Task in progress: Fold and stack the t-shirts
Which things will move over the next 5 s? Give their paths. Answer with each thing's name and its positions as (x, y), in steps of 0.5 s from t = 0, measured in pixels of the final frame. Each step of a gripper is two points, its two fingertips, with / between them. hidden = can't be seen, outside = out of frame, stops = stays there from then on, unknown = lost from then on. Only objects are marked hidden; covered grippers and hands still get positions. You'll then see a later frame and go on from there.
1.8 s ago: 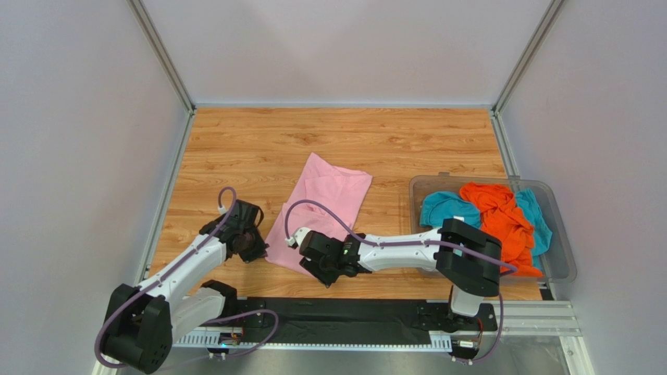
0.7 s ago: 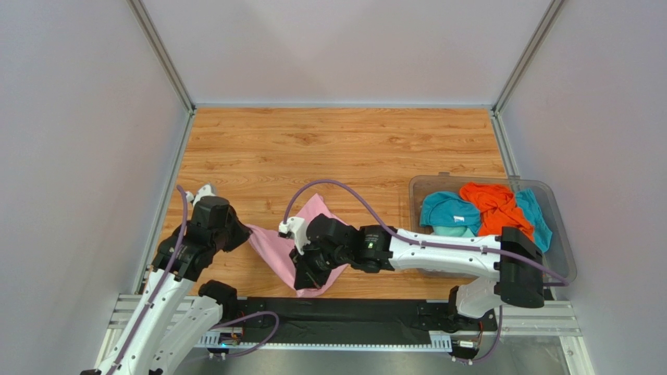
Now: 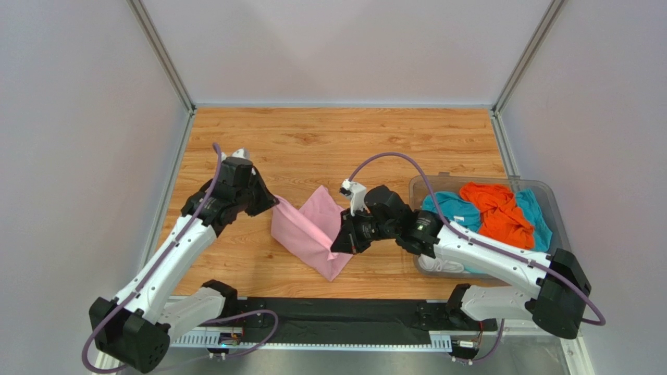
pink t-shirt: (316, 232) (331, 211) (337, 198) (310, 257) (308, 273) (312, 276) (312, 276) (310, 273) (307, 264) (304, 256) (301, 254)
robot's left gripper: (277, 200)/(277, 200) (300, 173)/(300, 173) (282, 180)/(282, 180) (239, 212)/(241, 212) (253, 209)/(255, 208) (273, 257)/(284, 253) (285, 256)/(296, 252) (289, 248)/(289, 248) (271, 239)/(271, 239) (263, 232)/(264, 232) (255, 225)/(282, 213)
robot's right gripper: (331, 249)/(331, 249) (355, 221)/(355, 221) (342, 234)/(342, 234) (315, 267)/(315, 267) (332, 253)/(332, 253) (345, 268)/(345, 268) (345, 268)/(345, 268) (345, 266)/(345, 266) (342, 246)/(342, 246) (338, 227)/(341, 226) (318, 231)/(342, 222)

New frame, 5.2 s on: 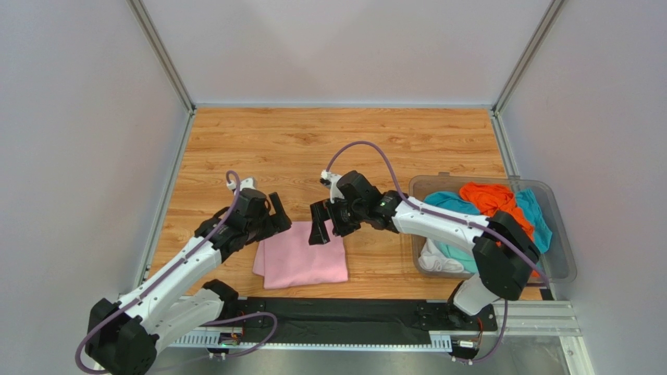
pink t-shirt: (301, 254) (302, 253) (303, 251) (307, 250) (313, 246) (290, 216) (254, 176) (227, 153) (223, 151) stops
robot's left gripper: (263, 231)/(289, 221) (266, 236)/(291, 225) (260, 235)/(285, 224) (263, 263)/(283, 254) (282, 250)/(282, 250) (265, 208)/(265, 208) (227, 172)/(227, 172) (199, 154)/(199, 154) (197, 152)/(197, 152) (186, 155)/(203, 141) (212, 156)/(235, 142)
robot's right gripper: (310, 241)/(332, 232) (312, 234)/(335, 228) (318, 222)/(342, 217) (345, 241)/(370, 238) (354, 241)/(381, 238) (368, 233)/(396, 230) (378, 223)/(406, 221) (378, 216)/(405, 216) (378, 214)/(405, 214) (378, 214)/(405, 214) (386, 212)/(414, 212)

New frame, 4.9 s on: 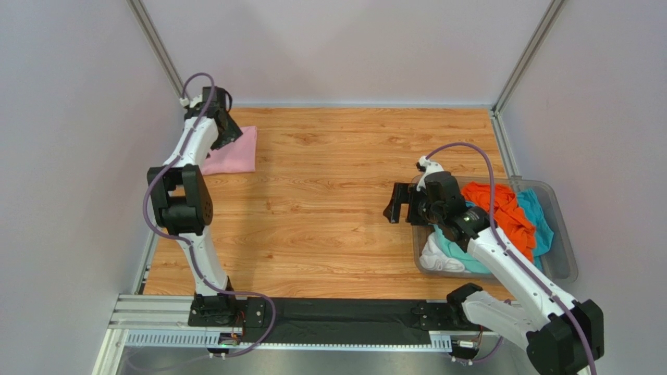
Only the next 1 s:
robot's left gripper: (209, 155)/(232, 140) (248, 186)/(276, 175) (243, 219)/(270, 210)
robot's right gripper: (385, 212)/(413, 212) (395, 223)/(423, 225) (397, 229)/(423, 232)

